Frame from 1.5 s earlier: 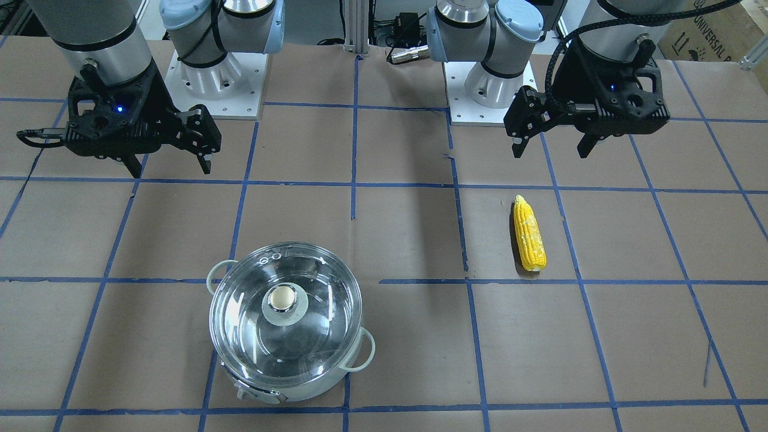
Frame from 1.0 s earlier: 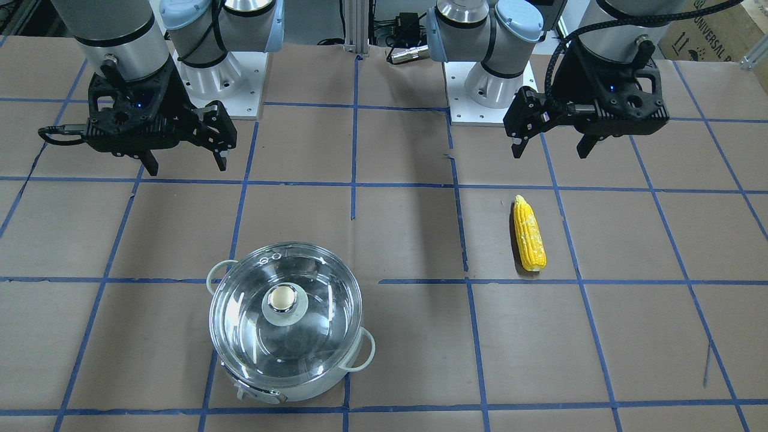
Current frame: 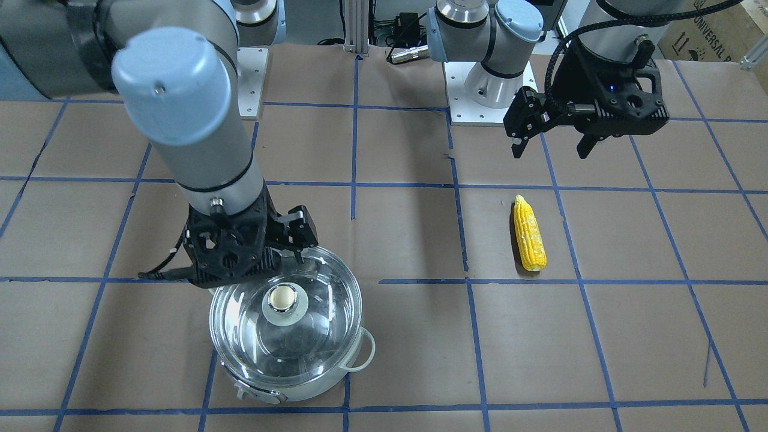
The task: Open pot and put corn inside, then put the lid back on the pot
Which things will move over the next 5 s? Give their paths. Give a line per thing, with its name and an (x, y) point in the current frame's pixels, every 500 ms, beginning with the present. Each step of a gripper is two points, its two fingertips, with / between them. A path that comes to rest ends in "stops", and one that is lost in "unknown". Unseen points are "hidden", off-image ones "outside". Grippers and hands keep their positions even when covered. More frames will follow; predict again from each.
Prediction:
glass pot lid: (286, 312) (286, 312) (286, 312) (286, 312) (277, 304) (268, 297) (234, 273) (185, 223) (162, 175) (164, 166) (167, 173)
robot's left gripper: (578, 155)/(517, 155) (577, 155)/(517, 155) (577, 155)/(517, 155) (577, 155)/(517, 155) (577, 155)/(517, 155) (577, 155)/(517, 155) (575, 155)/(516, 154) (571, 172)/(517, 169) (568, 209)/(522, 205) (556, 236)/(515, 232) (547, 242)/(511, 238)
robot's right gripper: (292, 255)/(229, 265) (309, 300)/(250, 311) (308, 308)/(253, 317) (303, 307)/(262, 314) (289, 298)/(259, 302) (281, 281)/(250, 285) (258, 263)/(225, 268) (183, 206)/(149, 213) (171, 153)/(139, 158) (173, 149)/(141, 154) (175, 158)/(144, 162)

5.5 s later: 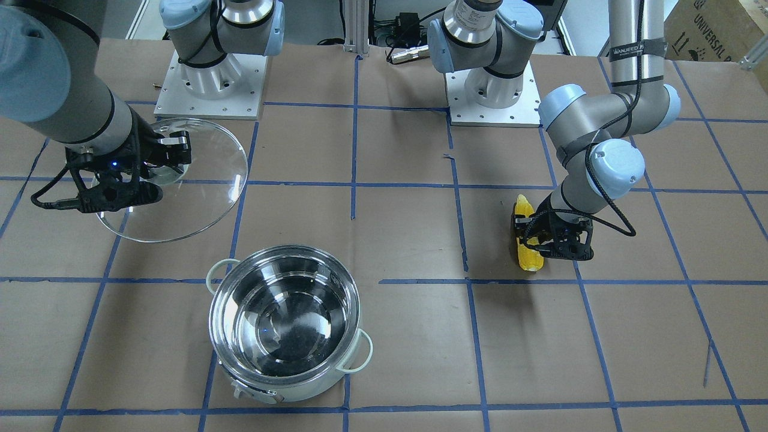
glass pot lid: (170, 180) (170, 184) (170, 187) (168, 187) (166, 187) (170, 195) (187, 218) (203, 241) (227, 268) (260, 295) (270, 300)
yellow corn cob: (528, 234) (510, 235) (488, 237) (420, 264) (351, 290) (306, 309) (304, 314) (303, 319) stops
robot's left gripper: (536, 242)/(519, 240) (530, 239)/(520, 239) (495, 244)/(483, 244) (409, 260)/(395, 260) (332, 292)/(318, 291) (317, 310)/(289, 309) (337, 308)/(281, 305) (400, 296)/(338, 291) (511, 227)/(448, 220) (549, 162)/(488, 156) (567, 156)/(506, 153)
robot's right gripper: (178, 166)/(148, 171) (179, 169)/(149, 173) (178, 173)/(148, 178) (178, 174)/(148, 179) (177, 174)/(146, 178) (170, 175)/(141, 179) (169, 177)/(139, 181) (191, 208)/(160, 212) (240, 255)/(209, 261) (277, 284)/(247, 291) (295, 290)/(266, 298)

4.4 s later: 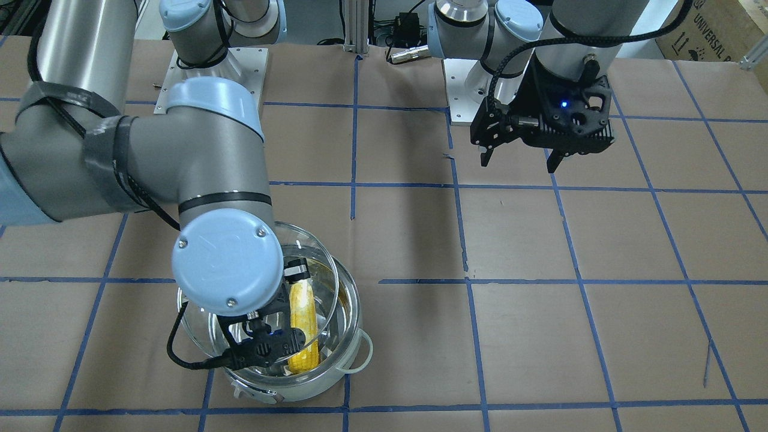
glass pot lid: (258, 294) (268, 299) (278, 304) (285, 307) stops
robot's left gripper: (546, 169)/(485, 163) (560, 154)/(500, 150) (578, 158)/(518, 157) stops
robot's right gripper: (271, 280)/(241, 287) (292, 289)/(263, 298) (299, 292)/(271, 300) (299, 294)/(271, 302) (294, 294)/(265, 303) (294, 296)/(265, 304) (295, 296)/(266, 305) (297, 297)/(269, 306) (298, 299)/(269, 308) (296, 302)/(267, 311) (295, 304)/(266, 313)

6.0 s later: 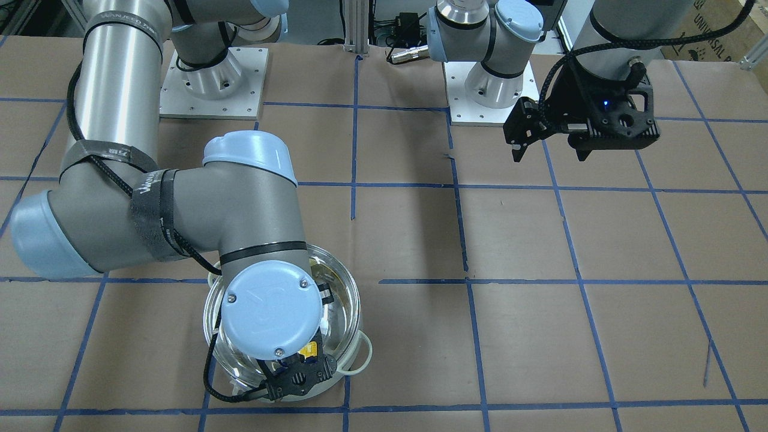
robot's right gripper: (294, 303)/(265, 312) (295, 304)/(266, 313) (295, 306)/(267, 316) (299, 309)/(266, 320) (307, 306)/(261, 320) (305, 295)/(260, 306) (308, 292)/(263, 303) (311, 291)/(267, 301) (291, 278)/(243, 288) (273, 222)/(225, 228) (284, 229)/(234, 235)

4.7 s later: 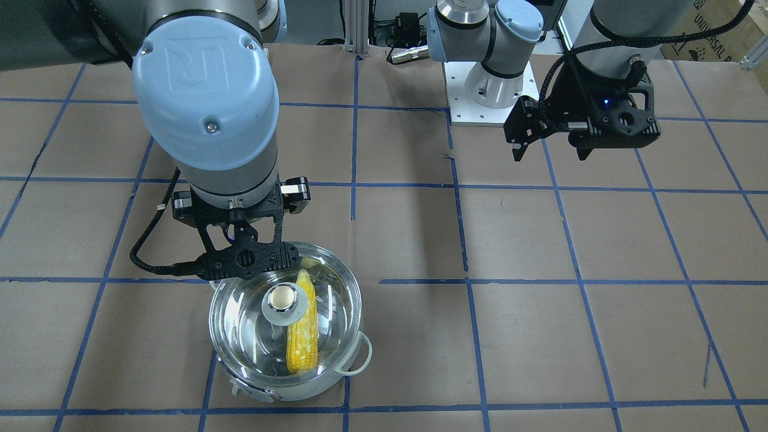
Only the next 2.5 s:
robot's right gripper: (272, 216)/(224, 222) (289, 235)/(236, 241) (290, 208)/(236, 214) (276, 180)/(221, 183) (272, 157)/(211, 160) (268, 156)/(207, 160)

